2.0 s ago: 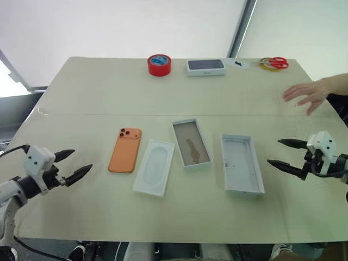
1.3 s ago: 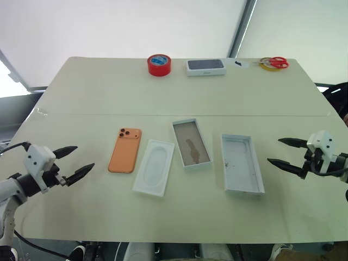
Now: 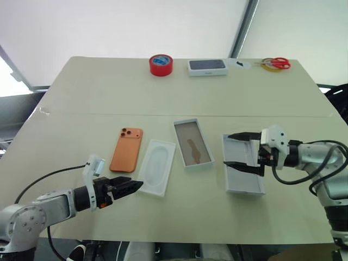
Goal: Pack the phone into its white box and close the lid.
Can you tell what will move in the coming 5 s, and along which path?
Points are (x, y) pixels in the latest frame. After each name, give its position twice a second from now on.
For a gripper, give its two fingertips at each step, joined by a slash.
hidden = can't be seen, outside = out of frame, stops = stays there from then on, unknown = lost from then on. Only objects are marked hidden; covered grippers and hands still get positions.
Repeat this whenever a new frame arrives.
white insert tray: (154, 167) (155, 168) (156, 168) (157, 159) (147, 138) (143, 133) (151, 114) (168, 121) (175, 140) (178, 143) (177, 145)
white box base: (192, 144) (192, 144) (192, 144) (192, 144) (192, 144) (194, 142) (182, 143) (178, 147) stops
left gripper: (132, 179)/(144, 183) (138, 182)/(146, 184) (143, 188)/(145, 188) (142, 182)/(144, 181) (137, 164)/(138, 163) (134, 159)/(135, 158) (145, 142)/(146, 141) (158, 145)/(160, 144) (160, 154)/(163, 153) (135, 141)/(146, 145) (118, 134)/(132, 144)
right gripper: (227, 136)/(223, 162) (227, 135)/(222, 160) (227, 134)/(222, 159) (222, 135)/(218, 161) (188, 152)/(189, 180) (188, 164)/(188, 167) (171, 162)/(170, 164) (186, 150)/(185, 166) (205, 136)/(202, 149) (186, 126)/(186, 128) (177, 148)/(177, 150)

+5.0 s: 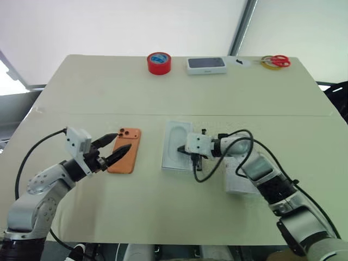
left gripper: (118, 134)/(132, 144) (114, 134)/(128, 142) (113, 133)/(127, 141) (100, 138)/(113, 141) (101, 147)/(107, 145) (107, 151)/(116, 149) (115, 149)/(124, 146) (122, 148)/(133, 144) (125, 151)/(129, 148) (125, 152)/(127, 151) (125, 147)/(126, 146)
right gripper: (177, 148)/(177, 150) (170, 144)/(170, 145) (170, 154)/(170, 155) (163, 140)/(163, 142) (131, 145)/(131, 147) (134, 146)/(134, 148) (135, 146)/(135, 148) (137, 146)/(137, 147) (136, 147)/(136, 148) (135, 147)/(135, 148) (144, 135)/(144, 151)

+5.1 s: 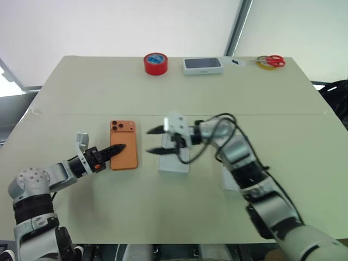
orange phone: (123, 145) (126, 143) (129, 139) (134, 131) (138, 124) (151, 129) (162, 136) (167, 140) (167, 141) (173, 145) (195, 158)
white insert tray: (173, 147) (173, 147) (171, 146) (167, 144) (164, 142) (164, 141) (166, 141) (166, 141) (166, 141) (173, 145) (196, 159)
white box base: (173, 148) (173, 148) (171, 147) (167, 145) (164, 144) (164, 142) (166, 142) (166, 142) (166, 143) (173, 146) (196, 160)
left gripper: (125, 146)/(126, 145) (127, 145)/(128, 144) (130, 141)/(132, 139) (135, 134)/(137, 133) (140, 127)/(141, 126) (148, 129)/(151, 128) (156, 133)/(160, 131) (154, 136)/(162, 134) (142, 134)/(146, 132) (158, 141)/(160, 142) (178, 154)/(179, 155)
right gripper: (146, 133)/(146, 151) (167, 158)/(169, 174) (169, 162)/(171, 176) (166, 163)/(166, 171) (163, 165)/(162, 167) (170, 152)/(169, 160) (182, 139)/(180, 155) (186, 134)/(184, 151) (185, 139)/(184, 146) (188, 142)/(188, 144) (209, 152)/(209, 154)

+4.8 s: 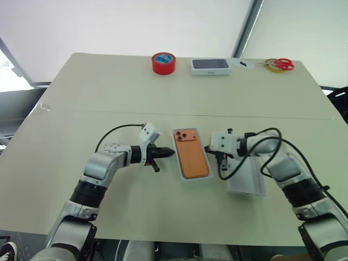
orange phone: (191, 154) (201, 164) (203, 167) (201, 167) stops
white insert tray: (192, 154) (201, 165) (203, 167) stops
white box base: (192, 156) (201, 166) (203, 168) stops
white box lid with orange phone picture: (243, 166) (249, 168) (261, 169) (264, 169) (264, 168) (263, 168) (263, 170) (250, 142) (197, 105) (175, 155) (174, 165)
left gripper: (174, 151)/(175, 152) (183, 158)/(184, 160) (175, 152)/(176, 153) (153, 141)/(160, 152) (137, 142)/(144, 159) (140, 142)/(147, 161) (141, 142)/(149, 160) (141, 141)/(149, 158) (143, 142)/(146, 147) (144, 143)/(145, 144) (157, 158)/(158, 159)
right gripper: (204, 147)/(204, 149) (216, 160)/(216, 162) (228, 164)/(228, 166) (236, 146)/(233, 156) (246, 160)/(241, 168) (244, 161)/(236, 165) (243, 167)/(240, 169) (234, 147)/(232, 149) (187, 111)/(185, 109) (170, 153)/(168, 151) (169, 159)/(167, 158)

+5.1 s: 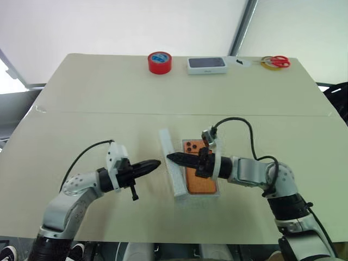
white box lid with orange phone picture: (173, 164) (171, 159) (179, 159) (181, 161) (184, 163) (194, 164) (204, 166) stops
left gripper: (160, 162)/(161, 163) (158, 154)/(159, 155) (172, 152)/(173, 153) (166, 150)/(167, 151) (160, 148)/(162, 150) (175, 159)/(177, 160) (183, 161)/(185, 162) (184, 159)/(185, 160) (184, 152)/(185, 154) (185, 150)/(186, 151) (185, 144)/(186, 145)
right gripper: (169, 157)/(166, 156) (169, 150)/(166, 149) (179, 150)/(177, 148) (196, 149)/(194, 148) (213, 148)/(212, 147) (214, 156)/(213, 156) (220, 160)/(219, 160) (221, 161)/(221, 160) (220, 157)/(220, 157) (220, 153)/(219, 152) (216, 146)/(216, 146)

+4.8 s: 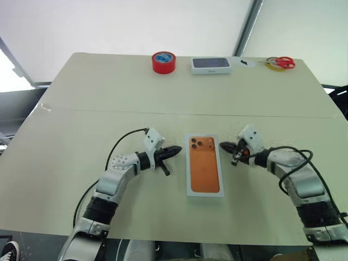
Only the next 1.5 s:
left gripper: (181, 147)/(182, 148) (191, 138)/(192, 139) (188, 148)/(189, 149) (180, 152)/(184, 159)
right gripper: (220, 145)/(219, 144) (212, 148)/(211, 148) (214, 165)/(213, 165) (216, 159)/(214, 169)

